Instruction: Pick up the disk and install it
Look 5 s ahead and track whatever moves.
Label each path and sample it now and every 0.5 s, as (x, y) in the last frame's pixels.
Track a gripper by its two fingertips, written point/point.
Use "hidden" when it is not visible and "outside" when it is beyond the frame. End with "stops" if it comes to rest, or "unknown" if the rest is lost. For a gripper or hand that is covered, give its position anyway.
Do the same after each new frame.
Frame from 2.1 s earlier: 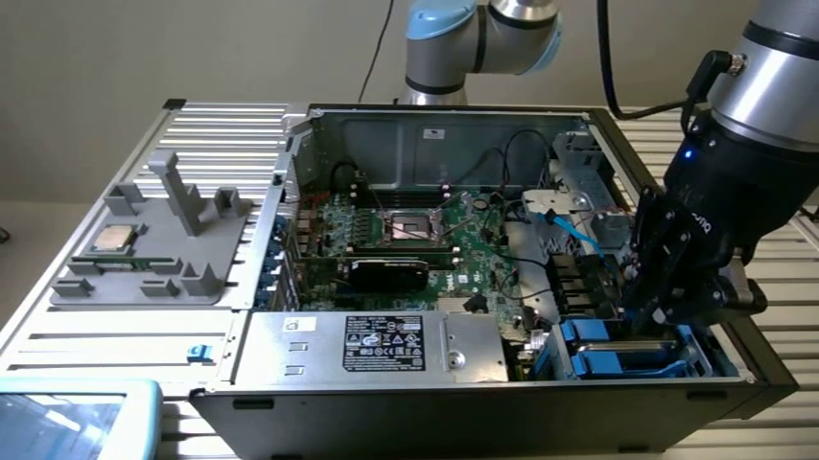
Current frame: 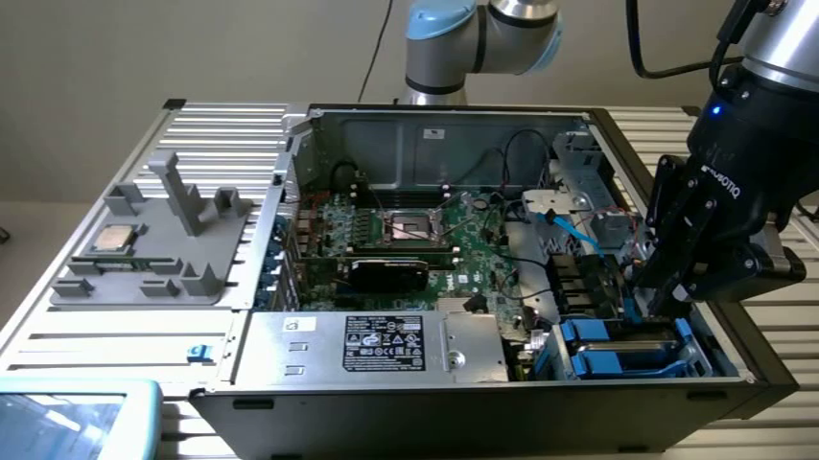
gripper: (664, 314)/(650, 289) (664, 314)/(650, 289) (664, 314)/(650, 289) (658, 305)/(655, 298) (657, 302)/(656, 301) (658, 302)/(657, 301) (659, 303)/(659, 303) (661, 305)/(661, 304) stops

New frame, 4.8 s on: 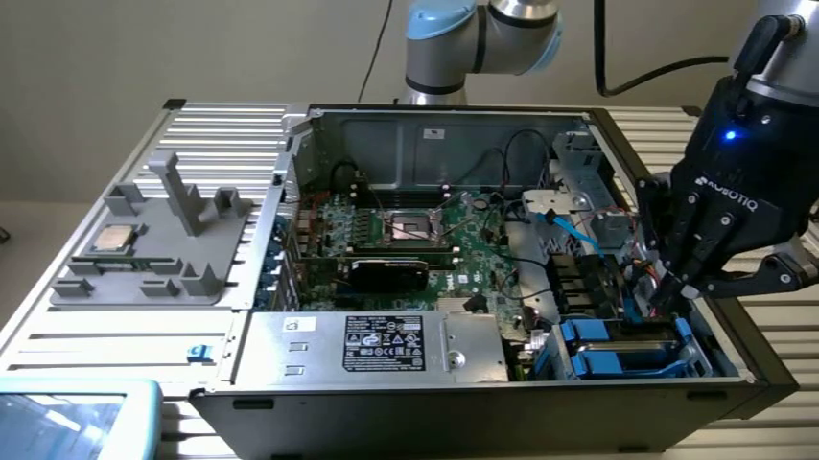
gripper: (666, 308)/(665, 308) (667, 310)/(666, 309) (660, 310)/(659, 309) (653, 309)/(652, 308) (647, 299)/(647, 299) (642, 290)/(642, 290) stops

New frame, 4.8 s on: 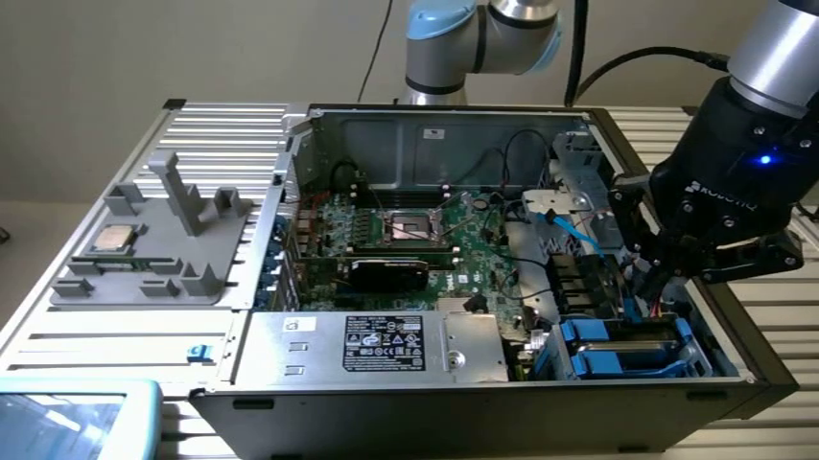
gripper: (644, 293)/(643, 293) (644, 294)/(643, 294) (644, 295)/(644, 295) (645, 296)/(644, 296) (646, 297)/(645, 297) (646, 298)/(645, 298) (645, 300)/(645, 300) (646, 301)/(645, 301) (647, 304)/(647, 305) stops

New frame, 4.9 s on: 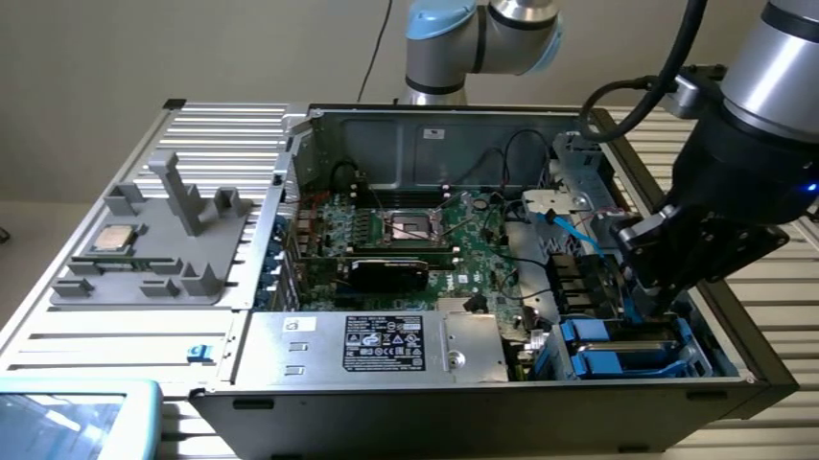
gripper: (646, 310)/(645, 310) (641, 315)/(641, 315) (637, 321)/(636, 321) (633, 324)/(632, 324) (634, 325)/(634, 325) (634, 319)/(633, 319) (644, 307)/(644, 307) (657, 306)/(656, 306) (654, 310)/(653, 310) (653, 315)/(652, 315) (651, 320)/(650, 321)

